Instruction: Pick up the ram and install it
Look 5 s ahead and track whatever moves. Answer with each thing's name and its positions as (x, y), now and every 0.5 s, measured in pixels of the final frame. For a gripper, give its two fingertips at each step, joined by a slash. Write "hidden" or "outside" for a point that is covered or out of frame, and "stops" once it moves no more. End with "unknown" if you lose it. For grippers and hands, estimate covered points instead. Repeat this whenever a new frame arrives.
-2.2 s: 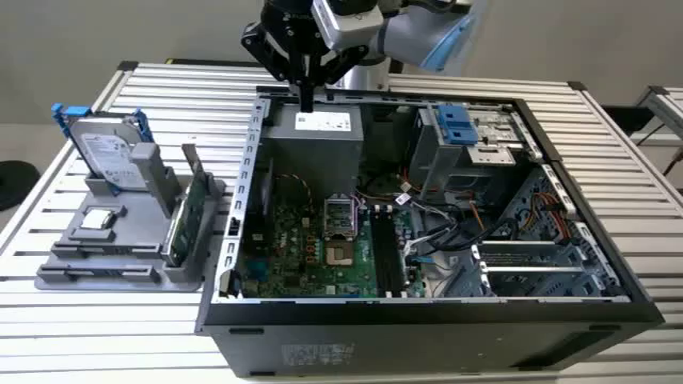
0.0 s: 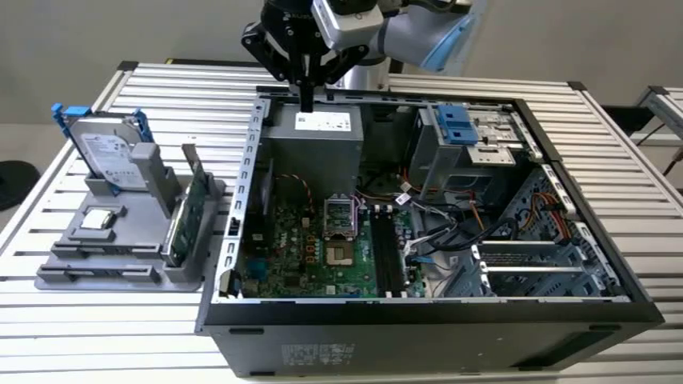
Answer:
gripper: (308, 108)/(308, 108) (308, 108)/(308, 108) (307, 108)/(307, 108) (305, 108)/(305, 108) (302, 108)/(302, 108) (299, 108)/(299, 108) (296, 107)/(296, 107) stops

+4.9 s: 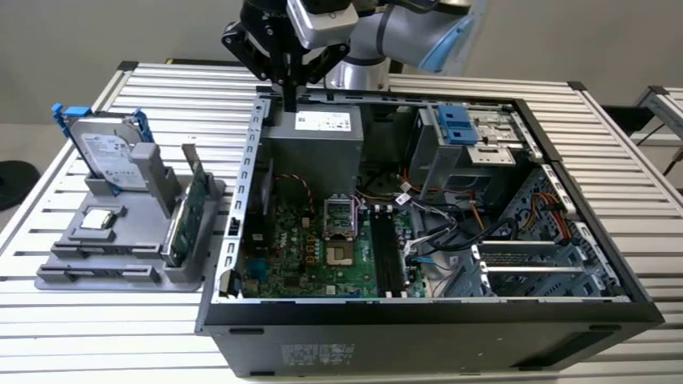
gripper: (291, 107)/(291, 107) (289, 107)/(289, 107) (287, 107)/(287, 107) (285, 107)/(285, 107) (284, 107)/(284, 107) (283, 107)/(283, 107) (280, 107)/(280, 107) (278, 107)/(278, 107) (277, 107)/(277, 107) stops

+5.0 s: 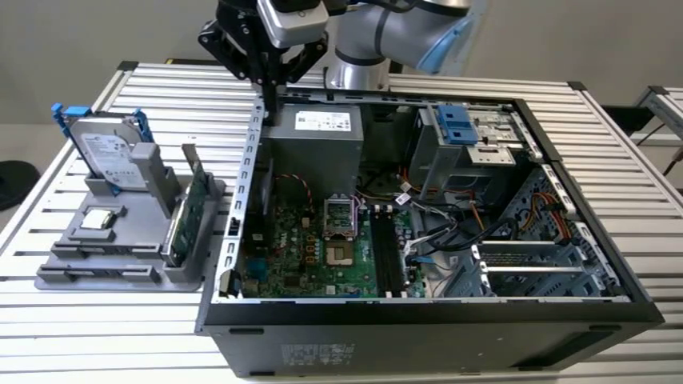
gripper: (272, 107)/(272, 107) (267, 107)/(267, 107) (260, 107)/(260, 107) (253, 106)/(253, 106) (247, 106)/(247, 106) (241, 106)/(241, 106) (236, 106)/(236, 106) (232, 106)/(232, 106) (228, 106)/(228, 106) (223, 106)/(223, 106) (219, 106)/(219, 106)

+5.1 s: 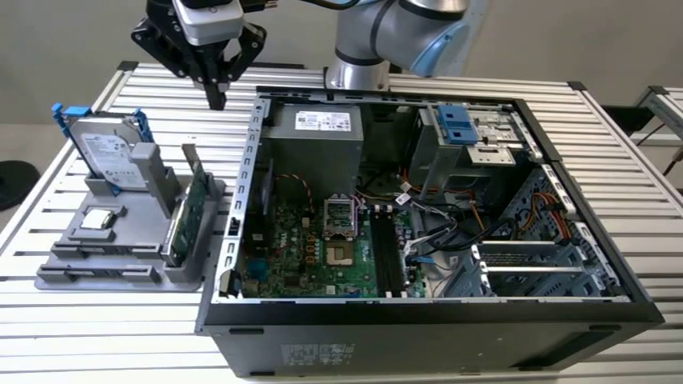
gripper: (218, 106)/(218, 106) (214, 106)/(214, 106) (210, 106)/(210, 106) (205, 105)/(205, 105) (201, 105)/(201, 105) (198, 105)/(198, 105) (194, 105)/(194, 105) (191, 105)/(191, 105) (189, 105)/(189, 105) (186, 105)/(186, 105) (180, 105)/(180, 105)

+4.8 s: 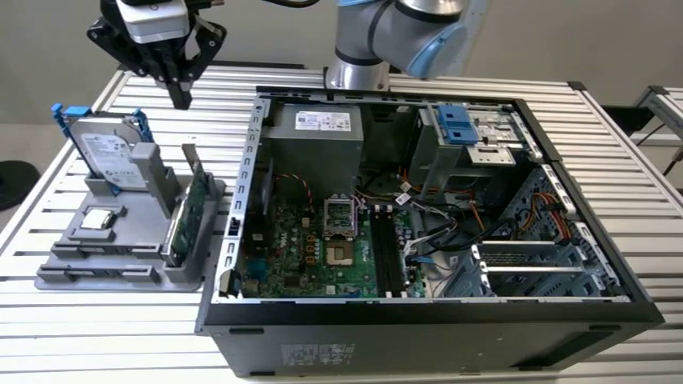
gripper: (183, 105)/(183, 105) (175, 105)/(175, 105) (168, 105)/(168, 105) (160, 105)/(160, 105) (152, 105)/(152, 105) (144, 104)/(144, 104) (137, 104)/(137, 104) (130, 104)/(130, 104) (123, 104)/(123, 104) (116, 104)/(116, 104) (108, 104)/(108, 104)

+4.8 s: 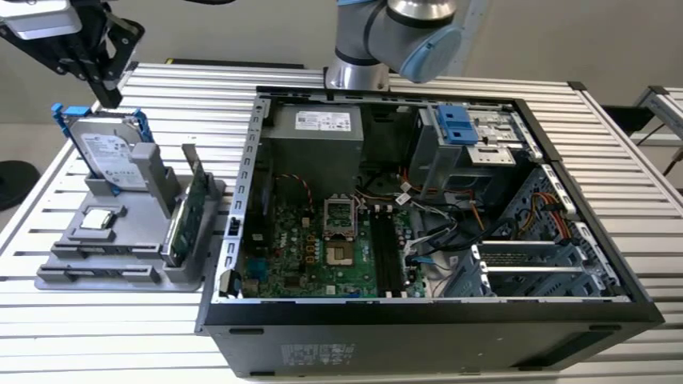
gripper: (111, 104)/(111, 104) (103, 104)/(103, 104) (95, 104)/(95, 104) (88, 104)/(88, 104) (80, 104)/(80, 104) (72, 103)/(72, 103) (65, 103)/(65, 103) (60, 103)/(60, 103) stops

